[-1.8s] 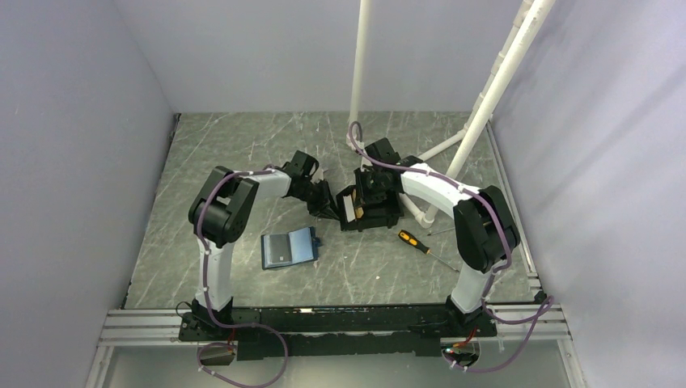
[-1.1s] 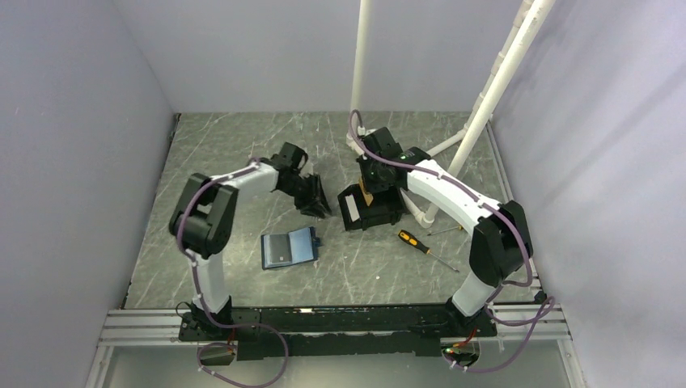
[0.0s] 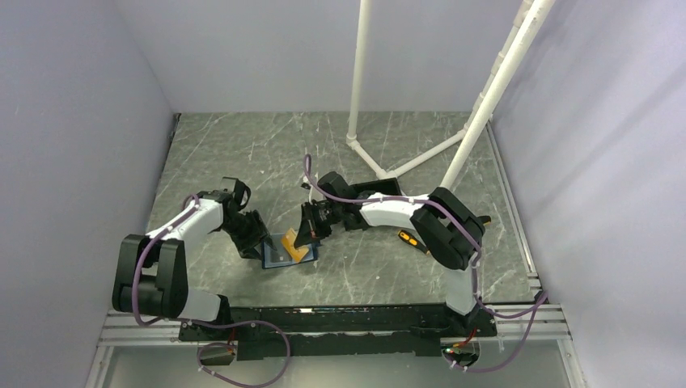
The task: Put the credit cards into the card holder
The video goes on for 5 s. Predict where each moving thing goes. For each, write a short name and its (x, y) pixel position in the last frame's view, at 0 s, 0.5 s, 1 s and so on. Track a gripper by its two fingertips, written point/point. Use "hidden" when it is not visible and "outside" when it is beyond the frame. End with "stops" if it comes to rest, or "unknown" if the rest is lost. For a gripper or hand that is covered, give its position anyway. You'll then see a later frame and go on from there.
gold credit card: (295, 245) (299, 247) (300, 250) (302, 247) (299, 244) (294, 242) (291, 242) (290, 244) (283, 249) (280, 251) (278, 252)
robot's left gripper: (263, 258)/(275, 248) (262, 259)/(273, 251) (264, 259)/(272, 252) (264, 259)/(273, 252) (265, 259)/(273, 253) (267, 261)/(274, 255) (267, 261)/(274, 255) (267, 261)/(273, 255) (266, 261)/(273, 255) (251, 262)/(259, 255) (255, 264)/(257, 263)
robot's right gripper: (295, 245)/(296, 245) (302, 248)/(302, 248) (301, 249)/(301, 249) (303, 246)/(303, 246) (300, 244)/(300, 244) (294, 242)/(295, 242) (292, 243)/(292, 243) (287, 242)/(301, 239) (280, 248)/(291, 243) (282, 248)/(293, 245) (272, 254)/(282, 250)

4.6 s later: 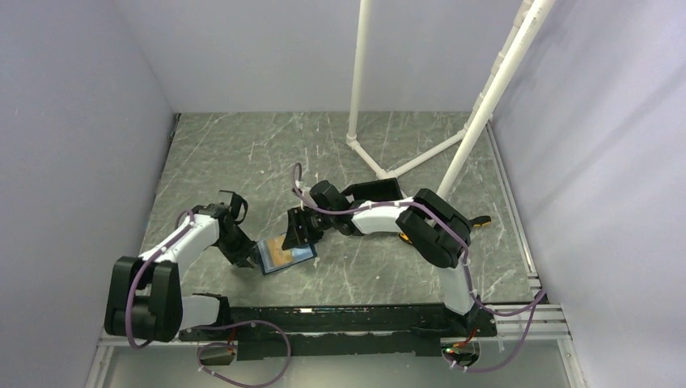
robot's left gripper: (252, 265)/(255, 262) (255, 264)/(257, 263) (243, 254)/(257, 242) (245, 235)/(269, 219) (254, 236)/(277, 221) (254, 235)/(277, 221) (255, 237)/(277, 222) (255, 237)/(277, 223) (255, 238)/(278, 223) (257, 238)/(279, 223) (280, 231)/(299, 220)
robot's right gripper: (283, 248)/(293, 245) (271, 254)/(282, 249) (292, 232)/(309, 221) (346, 196)/(370, 192) (342, 206)/(365, 205) (340, 210)/(358, 211) (344, 210)/(356, 210) (346, 208)/(356, 209) (349, 207)/(355, 207) (356, 206)/(357, 206) (365, 198)/(365, 198)

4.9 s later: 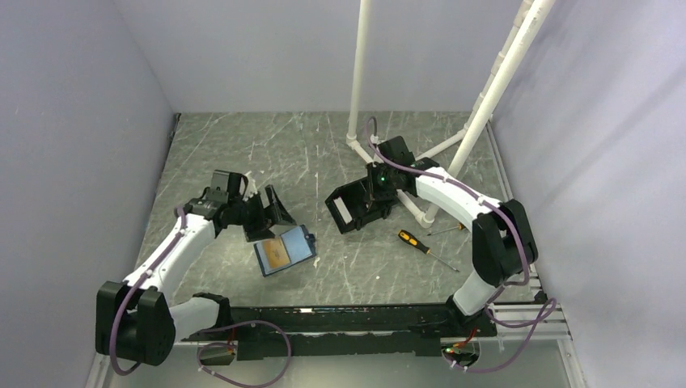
black credit card: (368, 194) (321, 171) (305, 176) (298, 191) (291, 219) (285, 246) (284, 256) (285, 254) stops
robot's left gripper: (275, 235)/(295, 222) (297, 196)/(309, 192) (299, 188)/(305, 184) (292, 189)/(292, 189) (276, 243)/(276, 243) (283, 259)/(283, 259) (284, 255)/(284, 255) (285, 255)/(285, 255) (286, 252)/(286, 252) stops
robot's right gripper: (366, 199)/(366, 199) (328, 174)/(328, 174) (310, 179)/(310, 179) (306, 197)/(313, 197) (292, 251)/(294, 250) (301, 248)/(303, 248) stops

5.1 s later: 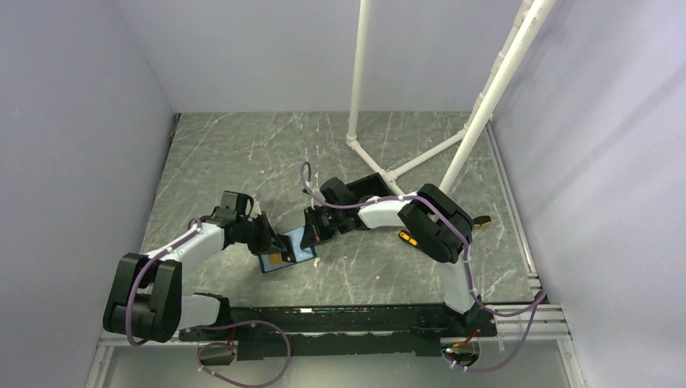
black credit card: (285, 249) (285, 248) (286, 246) (288, 245) (289, 245) (295, 245) (296, 245) (298, 244) stops
robot's left gripper: (285, 249)/(285, 249) (284, 247)/(284, 247) (285, 246)/(285, 246) (286, 247)/(288, 245) (280, 248)/(291, 241) (286, 252)/(300, 245) (284, 247)/(299, 240) (291, 246)/(304, 239) (286, 246)/(300, 239) (292, 247)/(293, 246) (292, 248)/(292, 248)
robot's right gripper: (302, 246)/(302, 246) (301, 246)/(302, 246) (301, 247)/(301, 247) (303, 245)/(304, 245) (307, 243)/(308, 242) (307, 243)/(308, 243) (309, 243)/(310, 242) (309, 243)/(310, 242) (309, 242)/(313, 241) stops

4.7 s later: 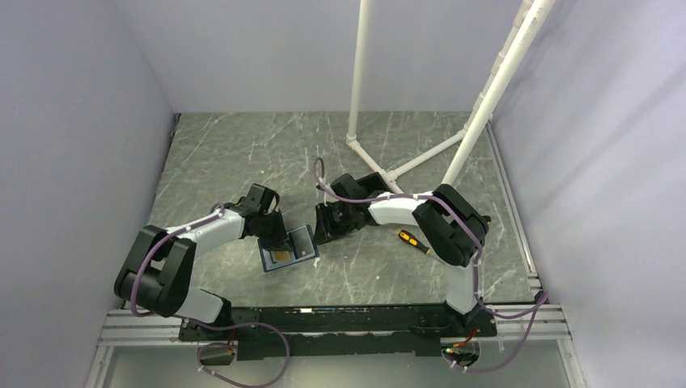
robot's left gripper: (291, 248)/(291, 248) (292, 248)/(292, 248) (292, 248)/(292, 248) (293, 248)/(293, 248) (288, 250)/(294, 247) (279, 243)/(290, 236) (283, 237)/(293, 230) (284, 237)/(290, 233) (280, 237)/(292, 230) (283, 236)/(289, 232) (279, 238)/(285, 234)
robot's right gripper: (314, 243)/(317, 242) (311, 241)/(316, 240) (310, 248)/(315, 247) (308, 249)/(312, 248) (305, 249)/(308, 248) (298, 246)/(301, 245) (294, 244)/(296, 243) (294, 245)/(296, 244) (293, 244)/(295, 243) (293, 244)/(295, 244) (297, 247)/(302, 246)

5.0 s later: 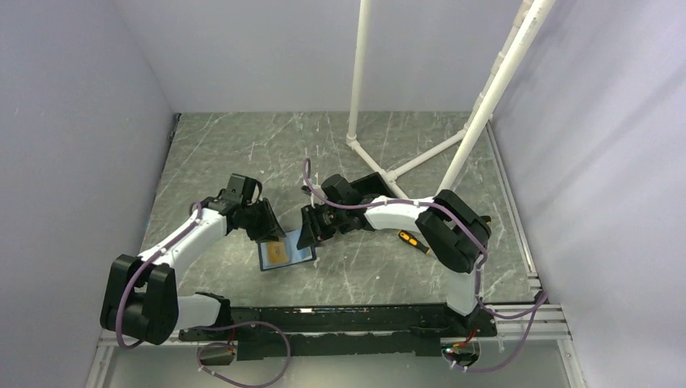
robot's left gripper: (278, 238)/(284, 235) (274, 241)/(280, 238) (255, 247)/(268, 241) (258, 244)/(281, 232) (261, 253)/(267, 250) (262, 225)/(280, 215) (307, 217)/(314, 212) (326, 217)/(329, 215) (328, 220)/(331, 219) stops
robot's right gripper: (297, 247)/(302, 245) (299, 248)/(306, 245) (304, 244)/(312, 240) (306, 235)/(316, 230) (312, 223)/(323, 218) (333, 199)/(351, 194) (333, 207)/(350, 203) (335, 210)/(348, 207) (336, 211)/(345, 209) (340, 209)/(344, 208) (346, 204)/(346, 204)

